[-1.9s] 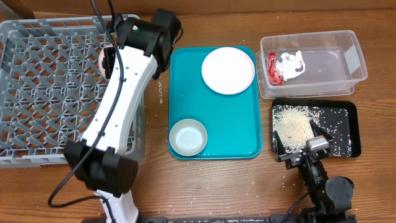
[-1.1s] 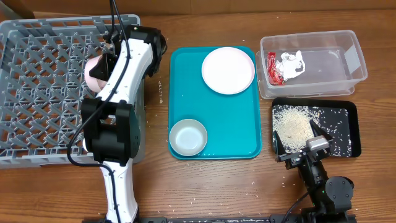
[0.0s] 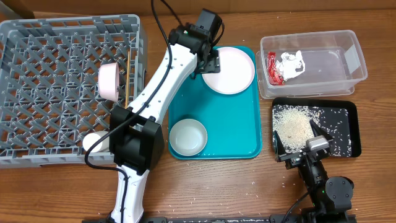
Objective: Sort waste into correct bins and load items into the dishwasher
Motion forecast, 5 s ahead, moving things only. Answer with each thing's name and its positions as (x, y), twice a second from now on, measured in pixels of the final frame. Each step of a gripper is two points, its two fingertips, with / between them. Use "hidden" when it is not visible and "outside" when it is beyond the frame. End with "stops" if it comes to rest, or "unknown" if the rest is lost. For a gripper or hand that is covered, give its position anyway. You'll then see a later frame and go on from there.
pale grey bowl: (188, 137) (188, 137) (188, 137) (188, 137) (188, 137) (188, 137) (187, 138) hidden (60, 81) (61, 80) (57, 80)
robot's left gripper: (186, 67)/(211, 65) (198, 68)/(209, 68) (173, 93)/(182, 92) (119, 94)/(125, 92) (152, 127)/(164, 127) (163, 139)/(174, 139) (169, 137)/(169, 137) (76, 93)/(76, 93) (55, 89)/(55, 89) stops

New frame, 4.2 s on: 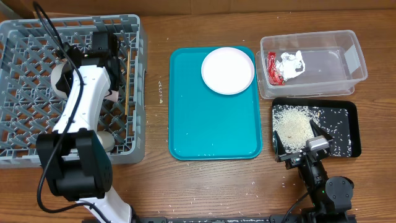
pink bowl: (109, 82) (109, 82) (109, 82) (114, 83) (128, 86) (128, 86) hidden (127, 86) stops
pale grey bowl: (64, 81) (60, 80) (56, 80) (59, 81) (74, 85) hidden (91, 94) (91, 94) (91, 94) (91, 94) hidden
pale pink plate: (228, 71) (228, 71) (228, 71) (228, 71) (228, 71) (228, 71) (228, 71) (228, 71) (226, 93) (181, 77) (65, 57)
robot's left gripper: (58, 88)/(58, 88) (53, 91)/(53, 91) (46, 89)/(47, 89) (51, 85)/(51, 85) (68, 82)/(72, 83) (79, 71)/(100, 64) (153, 58)/(172, 56) (199, 85)/(214, 84) (202, 98)/(202, 98) (159, 73)/(159, 73) (48, 69)/(48, 69)

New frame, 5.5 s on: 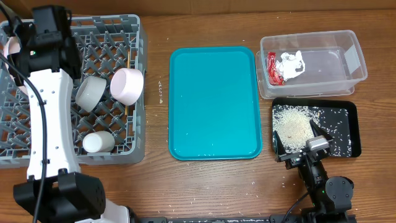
pale pink plate: (26, 66) (38, 86) (39, 82) stops
robot's left gripper: (12, 72)/(12, 72) (14, 82)/(14, 82) (16, 76)/(31, 75) (64, 69)/(67, 69) (91, 99)/(135, 105) (82, 90)/(130, 97) (97, 107)/(141, 114) (117, 125)/(152, 130) (125, 129)/(157, 134) stops

